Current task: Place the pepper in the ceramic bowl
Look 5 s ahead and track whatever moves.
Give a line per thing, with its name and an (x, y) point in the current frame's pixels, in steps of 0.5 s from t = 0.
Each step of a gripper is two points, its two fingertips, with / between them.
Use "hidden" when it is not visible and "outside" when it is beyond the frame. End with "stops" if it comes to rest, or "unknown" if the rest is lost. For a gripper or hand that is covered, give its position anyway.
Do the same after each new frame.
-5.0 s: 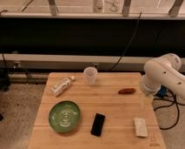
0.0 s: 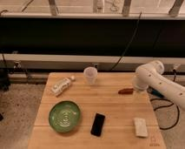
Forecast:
robot's right gripper: (134, 101)/(131, 83) (132, 101)/(130, 84) (131, 101)/(129, 84) (130, 100)/(128, 83) (129, 100)/(127, 83) (128, 100)/(127, 84) (128, 100)/(126, 84) (127, 100)/(126, 84) (128, 99)/(126, 83) (128, 97)/(126, 82) (128, 97)/(126, 83)

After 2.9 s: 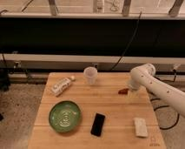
dark red pepper: (127, 91) (127, 91) (127, 91) (127, 91) (127, 91) (125, 91) (123, 90) (121, 90) (119, 90) (117, 89) (115, 89)
robot's right gripper: (128, 100)/(126, 84) (127, 100)/(126, 84) (127, 99)/(125, 83) (128, 97)/(126, 82) (128, 97)/(126, 83) (128, 94)/(127, 87) (129, 91)/(128, 90) (126, 89)/(126, 88) (124, 88)/(124, 87) (123, 88)/(123, 87) (121, 87)/(121, 86)

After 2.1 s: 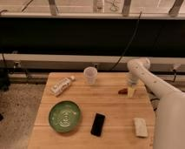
dark red pepper: (127, 91) (125, 91) (123, 90) (121, 90) (119, 89) (117, 89) (115, 89) (113, 88) (111, 88) (109, 87) (107, 87)
robot's right gripper: (128, 97)/(126, 83) (129, 93)/(128, 88) (129, 91)/(129, 90) (127, 90)/(127, 89) (124, 88)/(124, 87) (122, 87)/(122, 86) (121, 87)/(120, 86) (118, 86)/(118, 85) (115, 87)/(115, 86) (113, 88)/(112, 87) (110, 89)/(110, 88)

